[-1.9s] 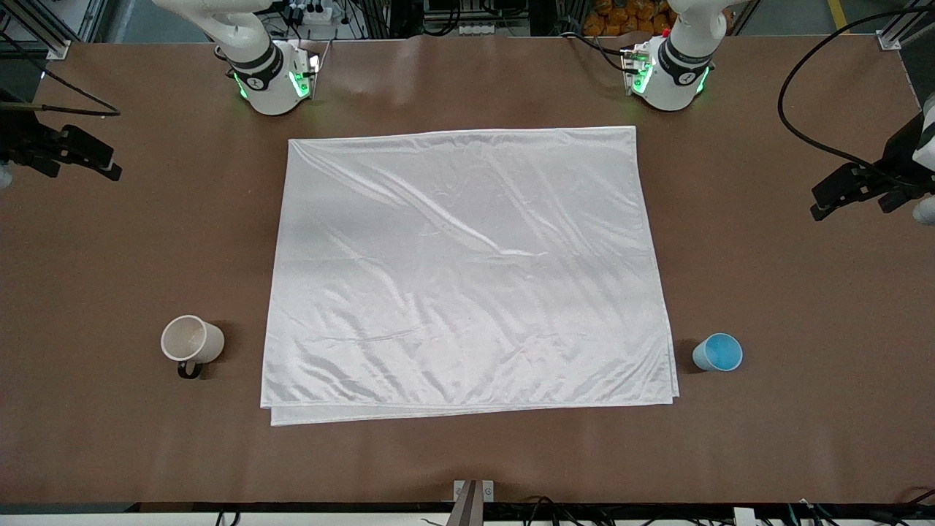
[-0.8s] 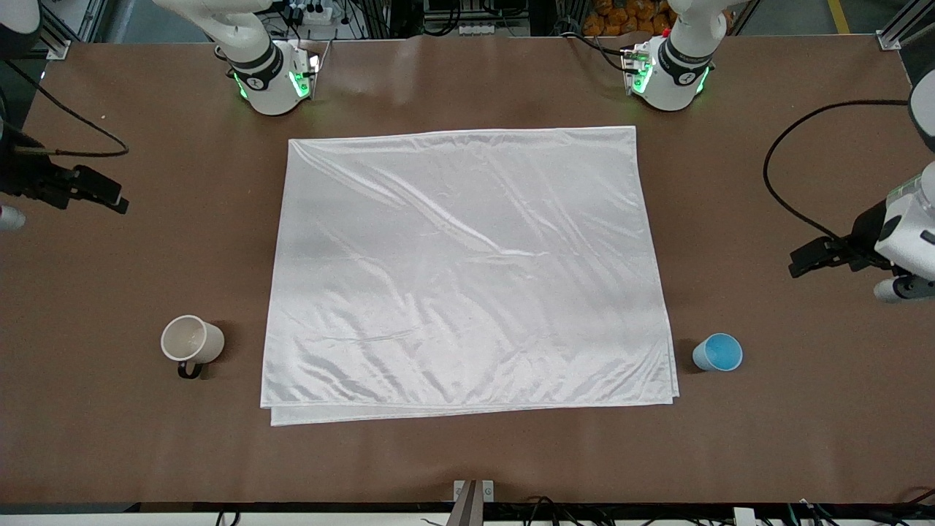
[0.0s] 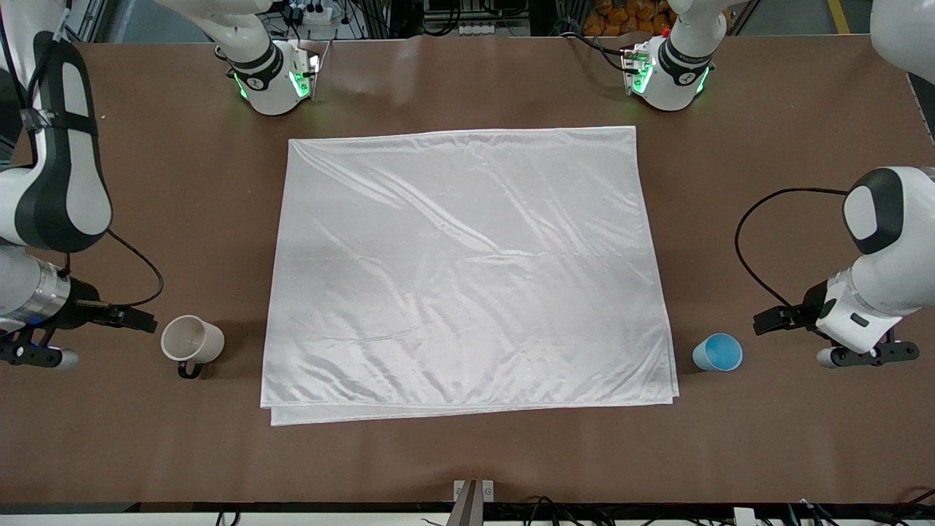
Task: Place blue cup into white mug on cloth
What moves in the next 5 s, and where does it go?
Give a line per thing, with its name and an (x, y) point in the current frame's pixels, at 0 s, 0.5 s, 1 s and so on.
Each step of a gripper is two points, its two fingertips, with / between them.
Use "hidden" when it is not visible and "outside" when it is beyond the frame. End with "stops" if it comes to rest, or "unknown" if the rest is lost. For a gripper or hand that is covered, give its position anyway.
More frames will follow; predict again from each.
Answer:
white mug: (193, 342) (193, 342) (193, 342) (193, 342) (194, 339) (202, 338) (256, 320) (322, 302) (378, 289) (397, 288) (415, 286)
blue cup: (717, 352) (717, 352) (717, 352) (717, 352) (717, 352) (717, 352) (717, 352) (717, 356) (719, 364) (728, 367) (736, 371)
robot's left gripper: (758, 331)/(804, 326) (744, 349)/(788, 346) (731, 359)/(773, 356) (724, 365)/(764, 362) (722, 364)/(762, 360) (721, 363)/(757, 360) (724, 363)/(749, 361) (729, 363)/(738, 362) (732, 363)/(734, 363) (738, 367)/(739, 367) (754, 373)/(755, 373)
robot's right gripper: (107, 320)/(152, 327) (132, 352)/(174, 359) (146, 361)/(186, 367) (158, 365)/(196, 371) (179, 367)/(200, 370) (195, 368)/(202, 369) (238, 357)/(246, 358) (325, 335)/(333, 336) (391, 321)/(399, 322) (410, 323)/(418, 323) (411, 324)/(419, 325)

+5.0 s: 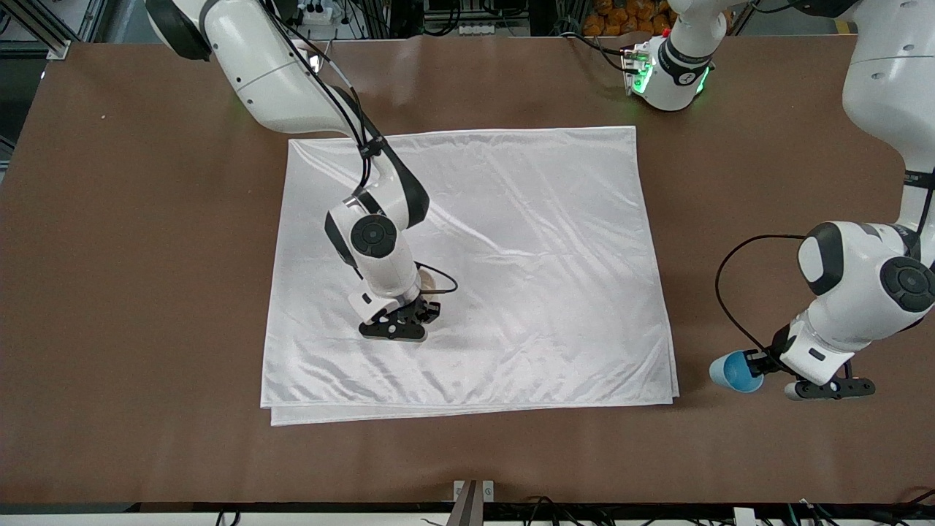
blue cup: (736, 371) (724, 364) (690, 350) (624, 326) (560, 301) (502, 277) (460, 270) (433, 274) (424, 278) (420, 278) (416, 278)
robot's left gripper: (754, 373)/(755, 373) (753, 369)/(755, 369) (709, 353)/(710, 353) (640, 330)/(642, 330) (580, 306)/(581, 306) (511, 270)/(513, 270) (474, 269)/(476, 268) (451, 274)/(452, 274) (439, 276)/(441, 275) (430, 274)/(431, 274) (427, 272)/(429, 272)
robot's right gripper: (411, 324)/(419, 325) (406, 323)/(429, 327) (405, 323)/(431, 327) (400, 326)/(433, 332) (352, 334)/(393, 344) (262, 351)/(307, 359) (175, 361)/(223, 364) (155, 358)/(204, 359) stops

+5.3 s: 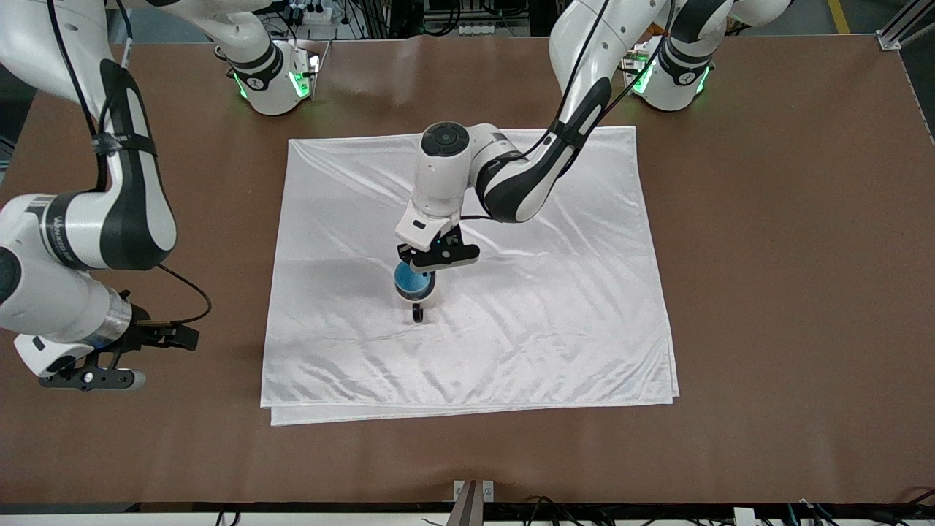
robot's left gripper: (424, 271)/(430, 270) (408, 274)/(443, 267) (422, 278)/(466, 268) (485, 298)/(535, 288) (590, 310)/(645, 300) (683, 309)/(739, 299) (734, 292)/(790, 283) (745, 266)/(799, 256) (752, 245)/(806, 235) (756, 217)/(814, 212) (768, 214)/(827, 209)
robot's right gripper: (141, 344)/(191, 345) (114, 310)/(167, 311) (107, 261)/(164, 261) (88, 214)/(150, 213) (102, 209)/(160, 208) (111, 200)/(168, 198) (104, 186)/(162, 184) (106, 185)/(164, 183) (101, 180)/(159, 178) (87, 180)/(144, 181) (79, 181)/(136, 182)

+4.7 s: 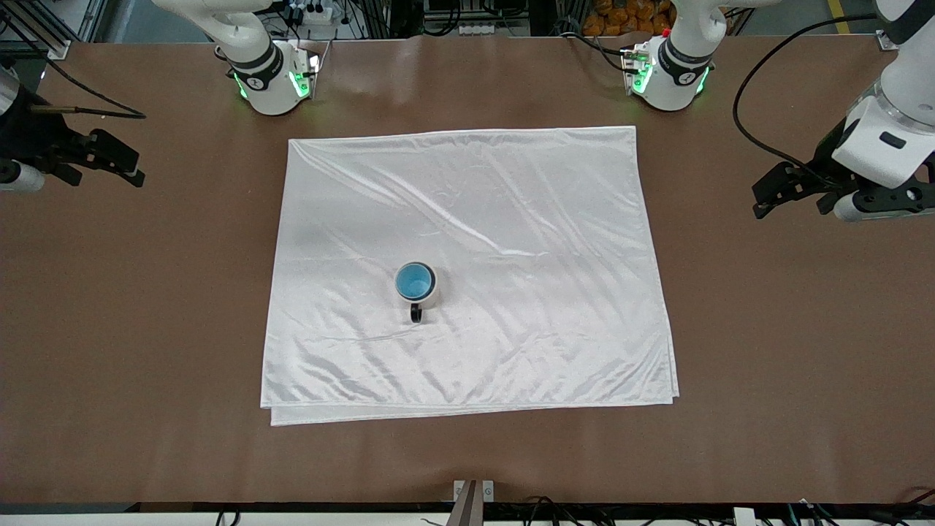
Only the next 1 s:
robot's left gripper: (758, 215)/(816, 211) (777, 214)/(837, 209) (783, 214)/(843, 209)

